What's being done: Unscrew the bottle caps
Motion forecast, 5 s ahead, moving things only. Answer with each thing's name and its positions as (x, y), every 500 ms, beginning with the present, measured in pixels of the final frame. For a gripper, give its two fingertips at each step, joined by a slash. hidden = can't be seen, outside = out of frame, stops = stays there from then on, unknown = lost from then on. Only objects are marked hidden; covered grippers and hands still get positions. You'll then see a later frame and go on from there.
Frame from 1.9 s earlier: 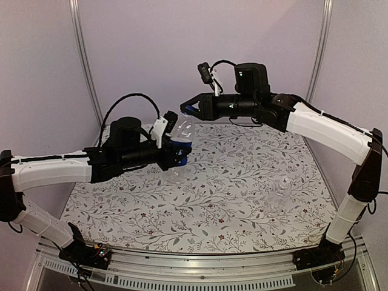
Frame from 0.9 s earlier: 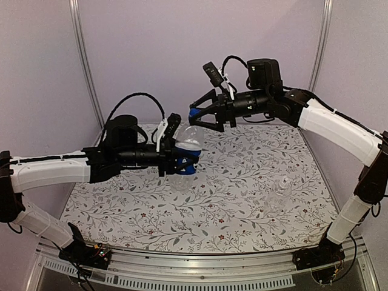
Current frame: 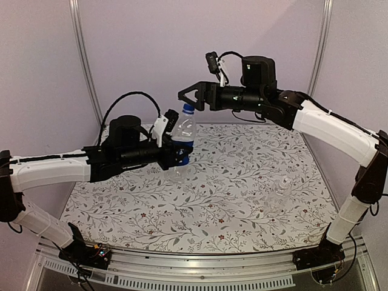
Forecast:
Pepsi bottle with blue label: (182, 145) (182, 145) (181, 145) (181, 145) (185, 151) (192, 162) (190, 155) (186, 150) (184, 149) stops
blue bottle cap: (189, 108) (188, 108) (188, 108) (189, 109) (194, 113) (203, 122) (201, 117) (195, 114) (192, 113) stops
robot's left gripper: (186, 144)/(192, 149) (183, 143)/(190, 148) (182, 142)/(189, 147) (182, 143)/(189, 148) (191, 149)/(196, 156) (201, 165)/(201, 172) (196, 154)/(200, 161) (190, 149)/(196, 155) (187, 148)/(193, 153) stops
robot's right gripper: (179, 95)/(195, 95) (178, 102)/(189, 102) (178, 103)/(187, 103) (179, 107)/(185, 106) (186, 112)/(188, 109) (198, 127)/(195, 120) (196, 121)/(199, 109) (192, 94)/(206, 94) (179, 106)/(193, 106) (181, 111)/(191, 111) (182, 110)/(194, 110)

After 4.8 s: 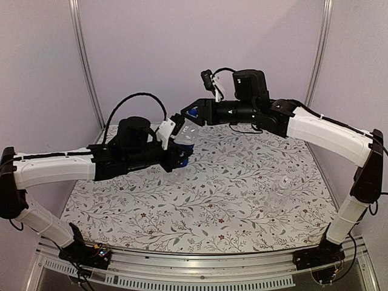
Pepsi bottle with blue label: (183, 148) (183, 148) (183, 148) (183, 148) (183, 148) (186, 151) (191, 158) (193, 160) (191, 155) (189, 152) (188, 150)
blue bottle cap: (192, 113) (193, 113) (193, 113) (193, 112) (193, 112) (196, 115) (202, 120) (204, 120) (201, 117) (198, 115) (197, 114)
robot's left gripper: (186, 147)/(192, 152) (186, 147)/(192, 152) (186, 147)/(192, 152) (186, 147)/(192, 152) (185, 146)/(191, 152) (186, 149)/(192, 154) (199, 160)/(202, 167) (200, 161)/(203, 168) (196, 155)/(200, 161) (192, 151)/(198, 157) (190, 149)/(196, 155)
robot's right gripper: (182, 113)/(192, 113) (185, 105)/(195, 105) (185, 106)/(195, 105) (185, 108)/(194, 108) (186, 110)/(192, 110) (189, 112)/(193, 112) (199, 122)/(197, 118) (198, 126)/(195, 117) (201, 105)/(207, 100) (190, 103)/(203, 102) (188, 107)/(198, 107)

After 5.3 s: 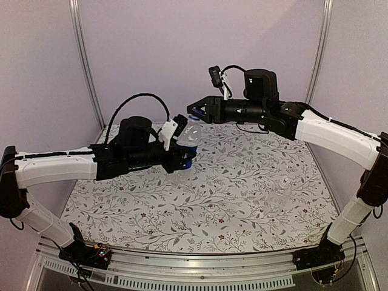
Pepsi bottle with blue label: (187, 150) (187, 150) (190, 155) (192, 165) (193, 166) (189, 159) (166, 132) (155, 126) (156, 127) stops
blue bottle cap: (195, 113) (196, 113) (198, 115) (203, 121) (207, 117) (215, 113) (217, 139) (199, 168) (200, 177) (201, 182) (203, 186)
robot's left gripper: (189, 149)/(195, 154) (188, 149)/(194, 154) (195, 154)/(199, 160) (202, 167)/(201, 174) (202, 168)/(201, 176) (201, 161)/(201, 168) (170, 128)/(176, 132) (159, 122)/(166, 125) (159, 123)/(167, 126) stops
robot's right gripper: (188, 109)/(195, 109) (189, 110)/(194, 110) (193, 114)/(195, 111) (201, 121)/(198, 117) (205, 121)/(201, 116) (213, 106)/(213, 103) (210, 139)/(213, 136) (193, 167)/(197, 164) (195, 177)/(198, 174) (197, 184)/(201, 180) (198, 187)/(202, 183)

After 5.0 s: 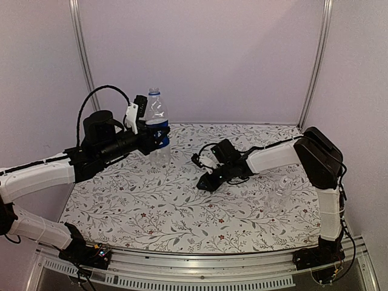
Pepsi bottle with blue label: (158, 129) (159, 130) (164, 134) (173, 141) (178, 144) (183, 144) (193, 144) (194, 155) stops
robot's left gripper: (161, 125)/(168, 129) (163, 127)/(170, 131) (168, 132)/(176, 136) (180, 139)/(185, 146) (185, 143)/(189, 150) (182, 141)/(191, 153) (165, 126)/(184, 139) (152, 119)/(173, 130) (151, 119)/(173, 129) (152, 120)/(174, 130) (155, 121)/(176, 132)
robot's right gripper: (198, 187)/(202, 183) (197, 181)/(209, 170) (192, 114)/(205, 102) (179, 108)/(189, 99) (176, 117)/(180, 112) (178, 116)/(181, 113) (188, 119)/(193, 116) (188, 131)/(194, 128) (189, 134)/(194, 130) (188, 144)/(202, 134) (211, 137)/(232, 128)

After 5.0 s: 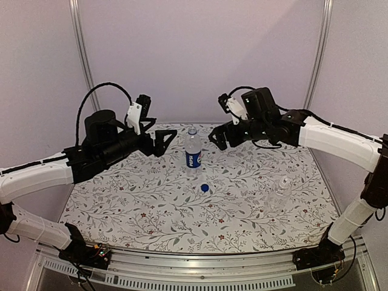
clear unlabelled bottle: (278, 197) (278, 197) (278, 197) (278, 197) (277, 198) (265, 183) (242, 167) (219, 155) (204, 151) (197, 151) (198, 151)
white bottle cap: (286, 181) (286, 181) (286, 181) (285, 181) (285, 181) (276, 165) (256, 147) (233, 134) (218, 129) (211, 129) (211, 127)
robot's left gripper: (155, 121)/(176, 132) (166, 129)/(185, 142) (167, 131)/(186, 143) (169, 131)/(187, 144) (169, 131)/(187, 144) (172, 132)/(189, 146) (187, 137)/(199, 156) (201, 140)/(205, 165) (199, 144)/(206, 168) (197, 148)/(204, 169) (198, 151)/(203, 167)
robot's right gripper: (211, 137)/(232, 128) (261, 157)/(286, 154) (278, 185)/(295, 185) (278, 184)/(292, 184) (280, 181)/(288, 181) (276, 170)/(283, 169) (247, 142)/(254, 140) (226, 134)/(230, 131) (212, 131)/(215, 127) (208, 132)/(211, 128) (207, 131)/(210, 127)

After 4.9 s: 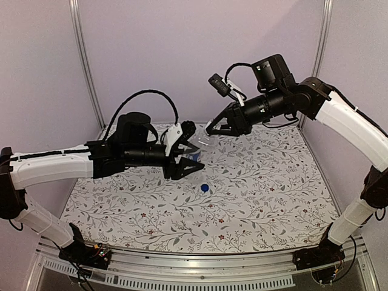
clear unlabelled bottle: (198, 150) (197, 152) (194, 149) (194, 147) (195, 147) (195, 152) (196, 160) (198, 164) (197, 155) (195, 150) (193, 148)
white bottle cap: (212, 127) (207, 126) (199, 117) (198, 115) (199, 115) (200, 120) (200, 127) (202, 130) (203, 125) (198, 120) (196, 118)
robot's left gripper: (198, 150)/(203, 167) (196, 151)/(203, 165) (194, 148)/(201, 158) (193, 147)/(201, 157) (193, 147)/(200, 156) (195, 149)/(200, 159) (202, 163)/(200, 176) (203, 166)/(200, 178) (199, 154)/(203, 164) (194, 150)/(200, 159) (191, 148)/(198, 156)
robot's right gripper: (207, 131)/(210, 127) (195, 119)/(206, 112) (189, 114)/(200, 111) (189, 116)/(197, 114) (192, 115)/(197, 113) (190, 118)/(194, 115) (197, 130)/(193, 123) (200, 134)/(193, 125) (196, 106)/(203, 97) (183, 107)/(199, 104) (182, 115)/(196, 113)

